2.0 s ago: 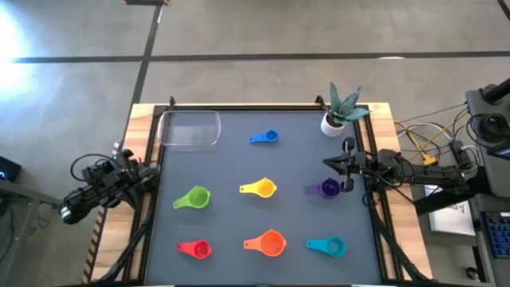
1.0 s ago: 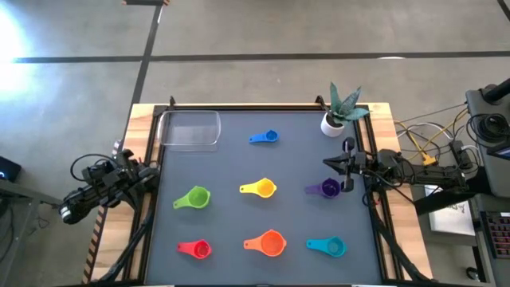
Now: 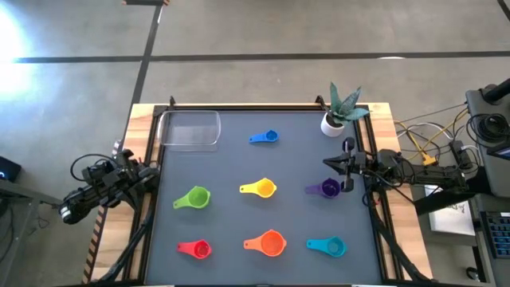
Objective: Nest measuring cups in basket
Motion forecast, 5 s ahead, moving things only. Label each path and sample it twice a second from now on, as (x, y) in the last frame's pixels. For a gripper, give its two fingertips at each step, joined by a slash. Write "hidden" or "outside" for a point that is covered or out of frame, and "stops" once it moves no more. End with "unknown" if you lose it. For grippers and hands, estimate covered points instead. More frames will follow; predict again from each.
robot's right gripper: (321, 162)/(321, 162) (321, 162)/(321, 162) (325, 156)/(325, 156) (317, 149)/(317, 149) (293, 162)/(293, 162) (289, 164)/(289, 164) (277, 178)/(277, 177) (262, 199)/(260, 192) stops

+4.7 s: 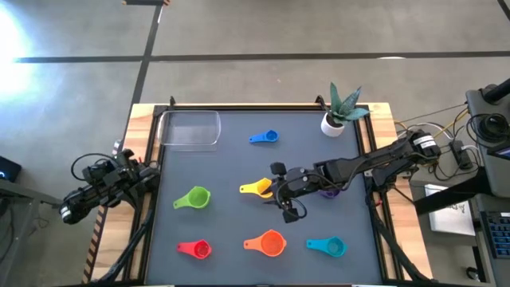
robot's right gripper: (262, 202)/(261, 195) (262, 201)/(261, 194) (262, 199)/(261, 193) (263, 197)/(263, 191) (261, 193)/(261, 188) (255, 186)/(254, 177) (237, 197)/(235, 187) (215, 208)/(211, 199) (204, 211)/(199, 197) (199, 211)/(194, 195) (197, 211)/(193, 195)

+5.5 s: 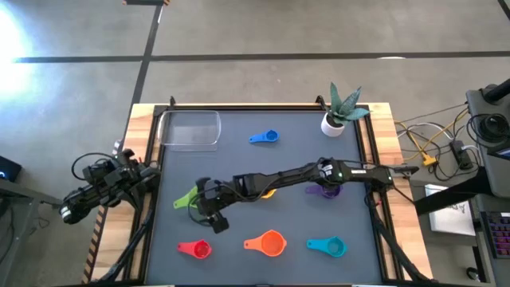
green measuring cup: (193, 198) (193, 198) (193, 197) (195, 194) (207, 200) (243, 222) (263, 231) (265, 232) (265, 234) stops
robot's right gripper: (199, 218)/(193, 202) (205, 213)/(201, 199) (206, 208)/(203, 197) (205, 201)/(205, 199) (213, 208)/(213, 208) (257, 246)/(257, 246) (273, 245)/(273, 245) (272, 248)/(272, 248) stops

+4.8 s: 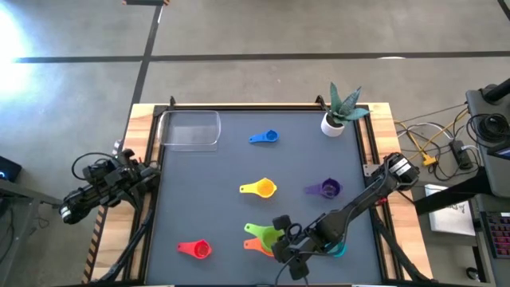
robot's left gripper: (141, 212)/(141, 212) (141, 212)/(141, 212) (141, 212)/(141, 212) (141, 212)/(141, 212) (141, 212)/(141, 212) (141, 212)/(141, 212) (141, 212)/(141, 212) (141, 212)/(141, 212) (141, 211)/(141, 211) (184, 153)/(184, 153) (187, 127)/(187, 127)
robot's right gripper: (273, 251)/(273, 251) (272, 251)/(272, 251) (272, 250)/(272, 250) (272, 249)/(272, 249) (274, 251)/(274, 251) (275, 253)/(272, 247) (277, 259)/(275, 252) (280, 267)/(277, 260) (277, 267)/(274, 259) stops

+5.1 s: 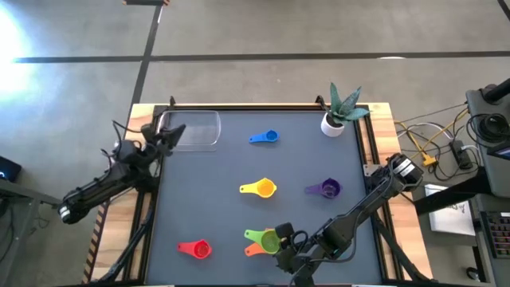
robot's left gripper: (185, 125)/(185, 125) (182, 130)/(182, 130) (203, 139)/(203, 139) (235, 160)/(235, 160) (243, 186)/(243, 186) (253, 189)/(252, 196) (256, 185)/(255, 194) (254, 183)/(254, 191) (253, 206)/(252, 214) (250, 213)/(250, 221) (247, 219)/(247, 228)
robot's right gripper: (276, 265)/(273, 258) (276, 265)/(273, 258) (274, 262)/(272, 255) (276, 264)/(273, 257) (276, 264)/(273, 257) (276, 265)/(274, 257) (276, 267)/(274, 260) (273, 270)/(271, 263) (274, 276)/(273, 272) (270, 267)/(270, 267) (267, 258)/(267, 258)

